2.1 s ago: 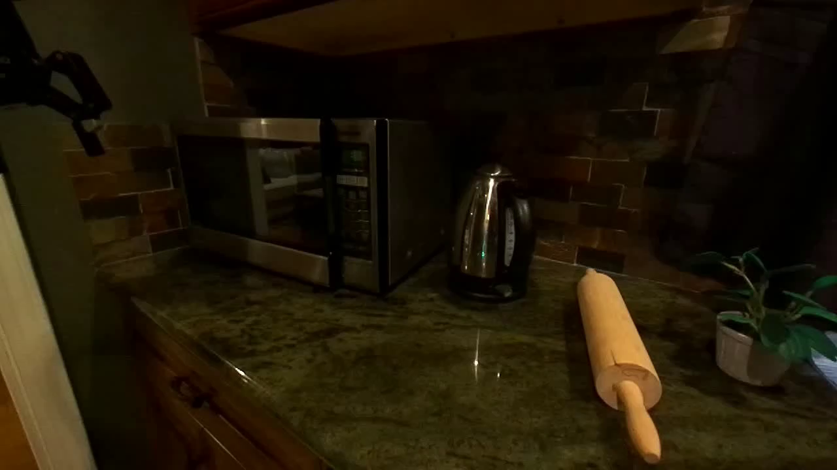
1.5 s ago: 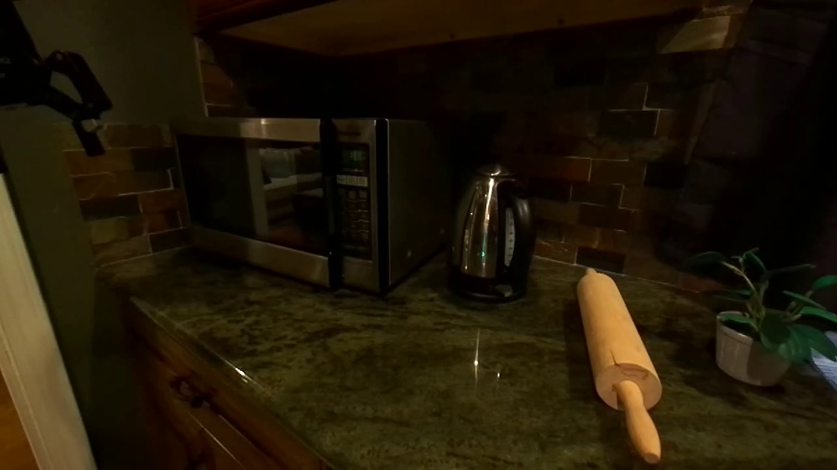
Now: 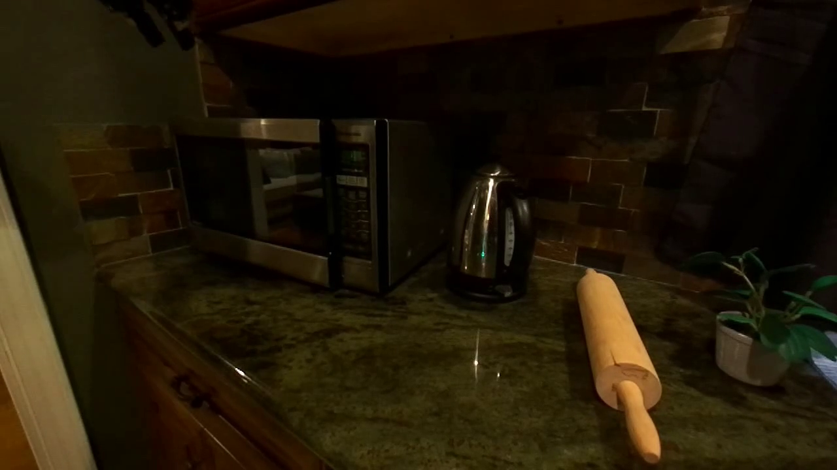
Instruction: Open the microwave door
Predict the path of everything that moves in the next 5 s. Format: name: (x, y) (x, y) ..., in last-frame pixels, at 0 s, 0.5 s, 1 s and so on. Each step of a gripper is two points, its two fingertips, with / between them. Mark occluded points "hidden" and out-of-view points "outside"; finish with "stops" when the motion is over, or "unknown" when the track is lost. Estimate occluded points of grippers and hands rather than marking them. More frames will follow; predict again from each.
black microwave door: (251, 195) (251, 195) (251, 195) (251, 195) (251, 195) (250, 195) (243, 197) (235, 200) (209, 205) (176, 211) (136, 213)
black robot gripper: (188, 47)/(157, 44) (258, 43)/(248, 43) (292, 71)/(286, 71) (307, 104)/(300, 105) (311, 117)/(305, 118) (313, 124)/(307, 125) (305, 128)/(298, 129) (294, 132)/(287, 133) (250, 133)/(243, 135) (205, 136)/(197, 137) (154, 134)/(146, 135)

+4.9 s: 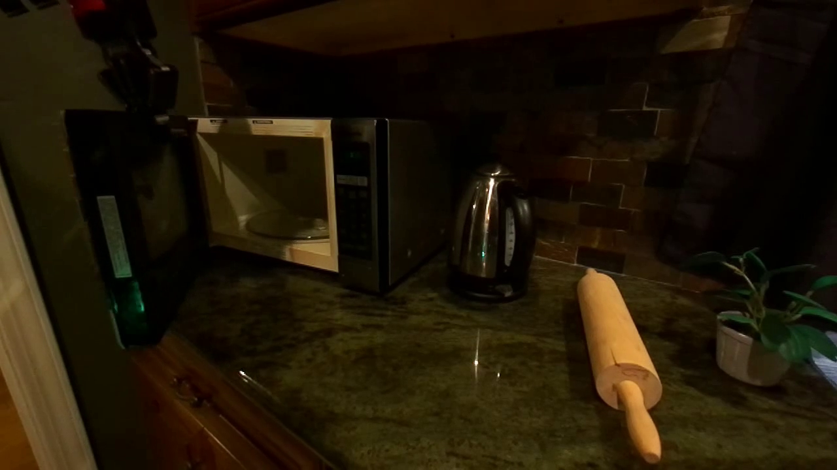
black microwave door: (144, 213) (115, 214) (94, 214) (83, 214) (85, 214) (89, 214) (97, 214) (103, 214) (103, 214) (97, 214) (83, 213)
black robot gripper: (165, 134)/(157, 136) (124, 132)/(115, 133) (76, 134)/(67, 136) (38, 127)/(28, 128) (49, 110)/(39, 111) (109, 107)/(98, 107) (153, 121)/(143, 123) (141, 129)/(132, 130) (122, 127)/(113, 128) (106, 129)/(96, 130) (76, 133)/(67, 134)

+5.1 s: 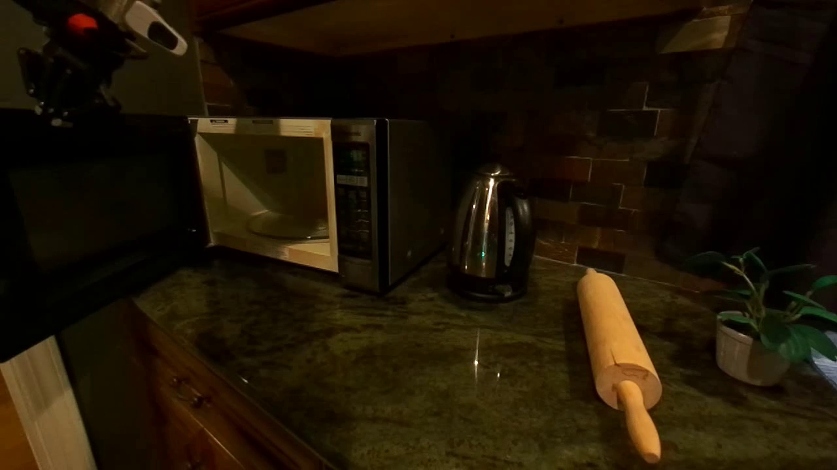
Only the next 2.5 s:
black robot gripper: (65, 134)/(56, 136) (85, 138)/(75, 139) (135, 115)/(124, 116) (187, 79)/(172, 81) (181, 48)/(135, 54) (168, 29)/(104, 42)

